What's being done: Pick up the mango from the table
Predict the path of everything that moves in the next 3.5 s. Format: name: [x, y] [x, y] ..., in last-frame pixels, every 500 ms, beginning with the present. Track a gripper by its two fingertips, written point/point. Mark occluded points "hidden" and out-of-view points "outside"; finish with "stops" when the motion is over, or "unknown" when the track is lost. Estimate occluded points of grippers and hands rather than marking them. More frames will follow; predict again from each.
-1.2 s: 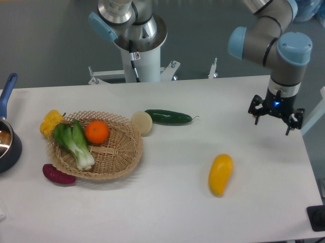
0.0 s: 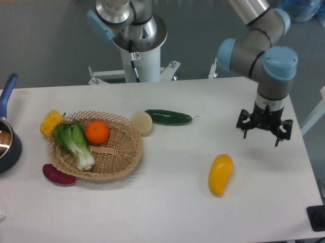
yellow mango: [220, 174] [220, 174] [220, 174] [220, 174] [220, 174] [223, 173] [231, 162] [247, 145]
gripper: [276, 143]/[247, 136] [258, 160]/[230, 154] [247, 165]/[219, 158] [237, 172]/[210, 165] [232, 182]/[205, 176] [230, 178]/[213, 174] [235, 167]/[219, 164] [256, 146]/[240, 145]

